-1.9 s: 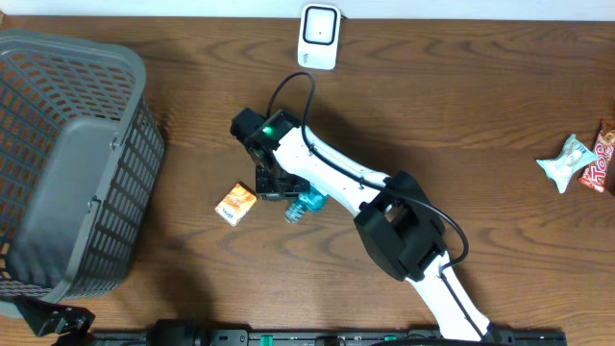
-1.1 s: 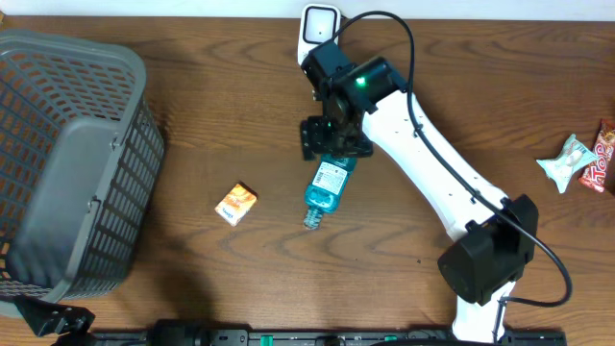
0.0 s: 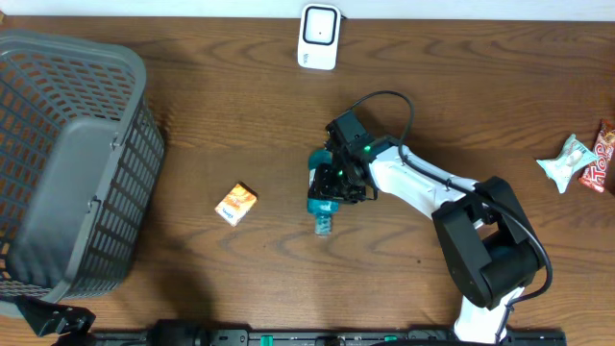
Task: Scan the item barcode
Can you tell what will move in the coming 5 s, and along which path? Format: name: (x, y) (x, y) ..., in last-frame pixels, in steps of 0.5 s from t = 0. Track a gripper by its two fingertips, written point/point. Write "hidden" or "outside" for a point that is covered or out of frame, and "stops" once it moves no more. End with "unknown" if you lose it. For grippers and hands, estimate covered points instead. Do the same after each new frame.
teal mouthwash bottle: (323, 187) (343, 189) (362, 186) (364, 192) (359, 209) (360, 205) (362, 197) (360, 198) (353, 192) (347, 171) (347, 154)
robot's right gripper: (313, 196)/(327, 198) (340, 194)/(351, 193) (350, 185)/(376, 178) (354, 195)/(368, 192) (361, 213)/(373, 210) (344, 191)/(362, 187) (339, 225)/(377, 216) (339, 202)/(383, 207) (337, 197)/(367, 206) (335, 214)/(348, 218) (336, 214)/(352, 219)

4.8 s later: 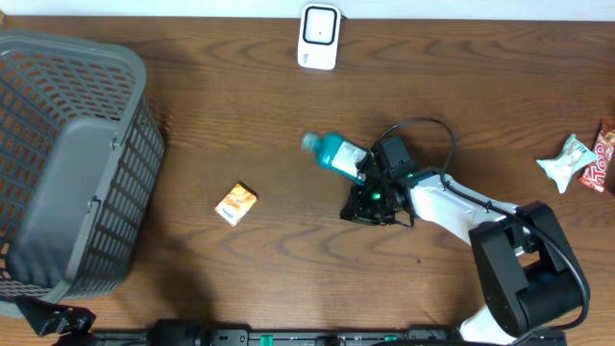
teal mouthwash bottle: (343, 157) (351, 151) (352, 152) (352, 161) (355, 170) (362, 174) (369, 178) (374, 182) (374, 180) (375, 178) (368, 184)
robot's right gripper: (344, 216)/(346, 217) (350, 215)/(371, 220) (342, 110)/(344, 110) (326, 112)/(326, 112) (317, 179)/(317, 179) (354, 199)/(354, 199) (363, 163)/(410, 161) (352, 204)/(389, 213) (358, 190)/(388, 200) (367, 192)/(382, 195) (369, 197)/(382, 198)

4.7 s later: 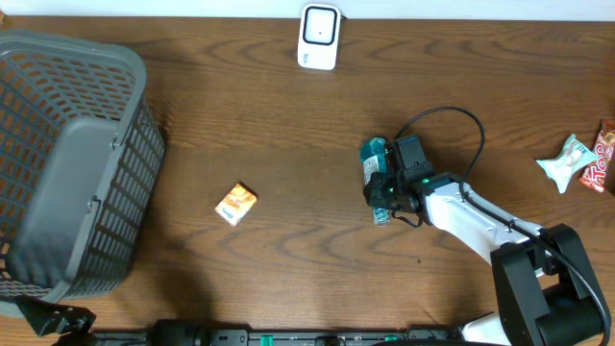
teal mouthwash bottle: (377, 178) (362, 187) (337, 198) (328, 217) (321, 210) (312, 197) (303, 183) (309, 174) (317, 166) (331, 95) (326, 42)
robot's right gripper: (368, 192)/(380, 195) (363, 201)/(375, 200) (339, 208)/(345, 204) (333, 236)/(342, 230) (345, 243)/(350, 240) (327, 244)/(333, 241) (299, 214)/(302, 211) (310, 211)/(309, 210) (312, 199)/(316, 197) (334, 113)/(342, 109) (340, 39)/(349, 33)

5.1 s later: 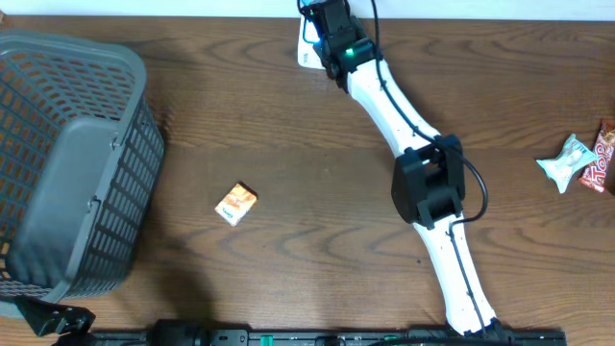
teal mouthwash bottle: (325, 34) hidden hidden hidden hidden (597, 131) stops
small orange tissue pack: (235, 204) (235, 204) (235, 204) (235, 204) (235, 204) (235, 204) (235, 204) (236, 209) (238, 222) (302, 195) (341, 189)
robot's right gripper: (340, 33)/(348, 27) (332, 33)/(339, 27) (428, 44)/(438, 39) (558, 107)/(570, 107) (562, 111)/(609, 121) (387, 36)/(432, 40) (247, 186)/(272, 156) (228, 199)/(246, 173) (237, 214)/(237, 214) (309, 185)/(309, 185) (354, 189)/(354, 189)

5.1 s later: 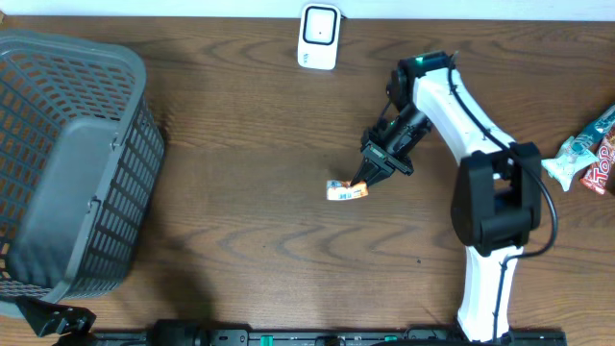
small orange tissue pack: (347, 189) (367, 194) (358, 124) (340, 83) (322, 40) (355, 31) (446, 64) (538, 96) (554, 119) (553, 127) (553, 127)
robot's left gripper: outside/(17, 299) outside/(17, 299) outside/(17, 299) outside/(16, 299) outside/(17, 299) outside/(17, 299) outside/(18, 299) (8, 325)/(48, 273) (24, 296)/(49, 254) (121, 196)/(173, 176) (142, 196)/(194, 184)
robot's right gripper: (355, 187)/(355, 187) (377, 188)/(377, 188) (369, 122)/(369, 122) (350, 82)/(350, 82) (325, 16)/(325, 16) (330, 3)/(330, 3) outside (578, 79)/(578, 79) (551, 115)/(592, 135) (594, 59)/outside outside

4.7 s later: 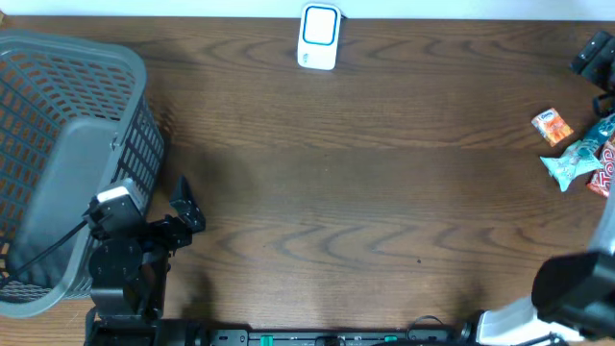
robot's left gripper: (129, 196)/(182, 178) (162, 200)/(210, 192) (171, 216)/(217, 207) (177, 248)/(222, 238) (179, 262)/(223, 252) stops
robot's right gripper: (601, 53)/outside outside (587, 43)/outside (510, 80)/(554, 105) (499, 104)/(557, 109) (476, 171)/(548, 151) (443, 194)/(507, 176) (422, 207)/(475, 184) (423, 209)/(474, 188) (446, 197)/(501, 193) (454, 194)/(508, 196)

